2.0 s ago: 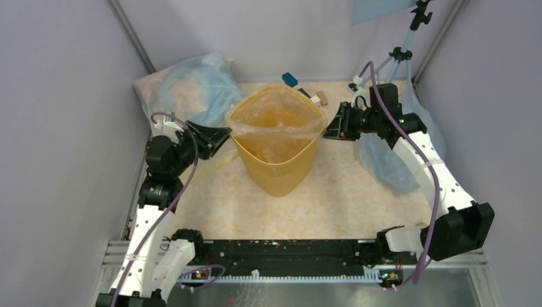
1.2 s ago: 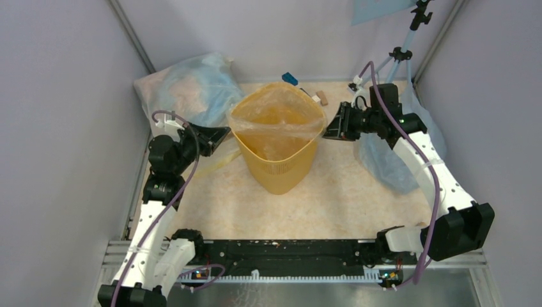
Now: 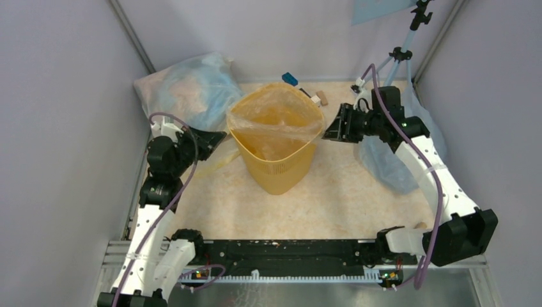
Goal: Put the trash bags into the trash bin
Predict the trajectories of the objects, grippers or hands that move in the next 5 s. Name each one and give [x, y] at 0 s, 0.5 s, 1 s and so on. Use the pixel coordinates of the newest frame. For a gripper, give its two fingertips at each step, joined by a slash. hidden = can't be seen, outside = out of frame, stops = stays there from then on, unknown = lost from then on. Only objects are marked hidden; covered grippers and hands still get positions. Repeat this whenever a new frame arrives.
robot's left gripper: [224, 133]/[224, 133] [207, 119]/[210, 114] [219, 115]/[220, 106] [226, 119]/[225, 111] [226, 123]/[224, 115] [229, 121]/[228, 117] [229, 121]/[228, 116] [227, 121]/[227, 114] [231, 117]/[231, 116] [228, 119]/[230, 114] [232, 115]/[237, 110]
robot's right gripper: [323, 136]/[330, 137] [330, 125]/[340, 126] [331, 122]/[337, 125] [333, 127]/[341, 129] [319, 131]/[330, 131] stops

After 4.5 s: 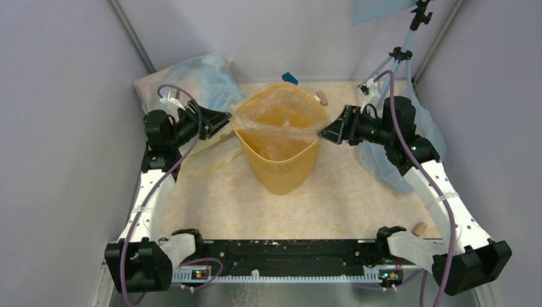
robot's left gripper: [228, 119]/[230, 114] [233, 115]/[237, 110] [234, 113]/[234, 113] [235, 118]/[235, 117] [234, 119]/[236, 117] [232, 120]/[236, 116] [234, 122]/[235, 120] [236, 121]/[236, 121] stops
robot's right gripper: [319, 132]/[330, 132] [319, 132]/[330, 132] [319, 132]/[330, 132] [321, 136]/[330, 136] [323, 138]/[332, 139] [338, 133]/[347, 137] [335, 134]/[339, 140] [332, 132]/[334, 138] [330, 132]/[331, 136] [329, 136]/[330, 138] [336, 135]/[336, 140]

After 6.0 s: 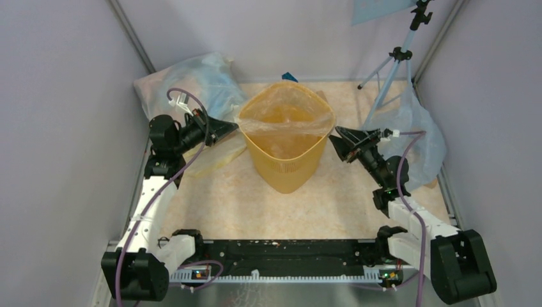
robot's left gripper: [238, 125]/[238, 125] [238, 125]/[238, 125] [240, 132]/[240, 132] [241, 136]/[241, 136] [241, 141]/[241, 141] [237, 144]/[239, 143] [234, 121]/[241, 126] [272, 113]/[279, 124] [276, 116]/[280, 128] [277, 128]/[278, 132] [279, 136]/[279, 136]
robot's right gripper: [337, 126]/[331, 134] [333, 127]/[333, 128] [332, 134]/[332, 134] [335, 134]/[332, 139] [333, 113]/[338, 113] [319, 126]/[323, 121] [313, 114]/[318, 106] [300, 122]/[303, 110] [296, 124]/[297, 119] [296, 123]/[296, 123] [295, 117]/[295, 117]

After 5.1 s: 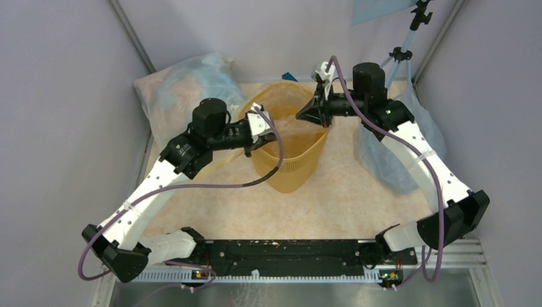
robot's left gripper: [279, 138]/[279, 138] [278, 156]/[278, 156] [271, 133]/[275, 145] [280, 135]/[282, 143] [281, 139]/[281, 139] [282, 143]/[282, 143] [282, 143]/[283, 147] [286, 130]/[292, 147] [287, 134]/[289, 139] [287, 136]/[287, 136] [292, 150]/[292, 150]
robot's right gripper: [296, 116]/[296, 116] [296, 122]/[298, 118] [303, 118]/[310, 107] [330, 102]/[342, 98] [349, 117]/[354, 122] [342, 118]/[342, 123] [334, 119]/[333, 124] [333, 120]/[333, 120] [332, 120]/[332, 120] [332, 120]/[332, 120] [329, 128]/[329, 128]

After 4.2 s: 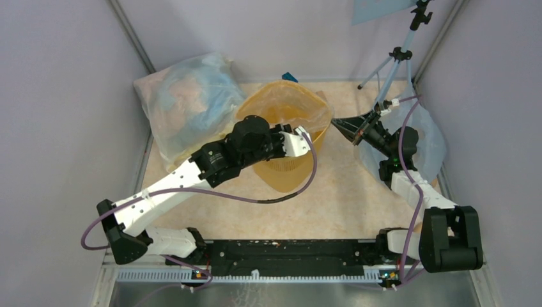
robot's left gripper: [286, 133]/[288, 139] [291, 142]/[291, 142] [293, 153]/[293, 153] [292, 157]/[292, 157] [292, 157]/[292, 157] [293, 157]/[293, 157] [293, 158]/[293, 158] [295, 164]/[295, 164] [285, 167]/[285, 167] [274, 165]/[274, 165] [264, 160]/[264, 160]
robot's right gripper: [332, 119]/[332, 119] [331, 125]/[331, 125] [329, 131]/[329, 131] [337, 111]/[342, 114] [321, 95]/[333, 94] [293, 93]/[305, 86] [293, 98]/[296, 97] [295, 97]/[295, 97] [295, 97]/[296, 97] [297, 97]/[297, 96] [301, 97]/[301, 96]

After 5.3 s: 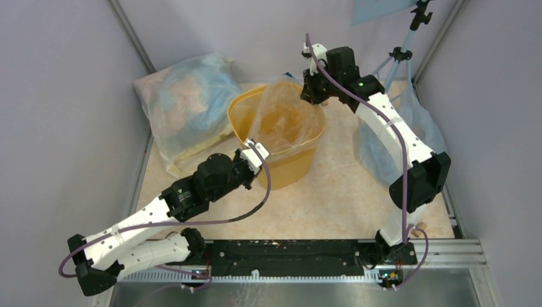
yellow trash bin: [277, 135] [279, 132] [282, 138] [286, 144] stops
translucent trash bag: [286, 119] [287, 118] [291, 124] [295, 131] [296, 131] [296, 131] [295, 131] stops
robot's left gripper: [264, 162]/[264, 162] [261, 157]/[261, 157] [248, 155]/[259, 164] [249, 130]/[256, 135] [246, 101]/[255, 100] [251, 117]/[257, 116] [254, 117]/[258, 116] [257, 123]/[261, 121] [257, 124]/[261, 122] [249, 121]/[254, 118] [250, 122]/[255, 120]
robot's right gripper: [301, 97]/[302, 97] [307, 98]/[308, 97] [309, 100]/[310, 100] [306, 103]/[307, 103] [301, 78]/[323, 70] [327, 121]/[348, 121] [326, 133]/[339, 136] [323, 133]/[332, 136] [322, 134]/[329, 137] [322, 126]/[338, 131] [322, 121]/[332, 123]

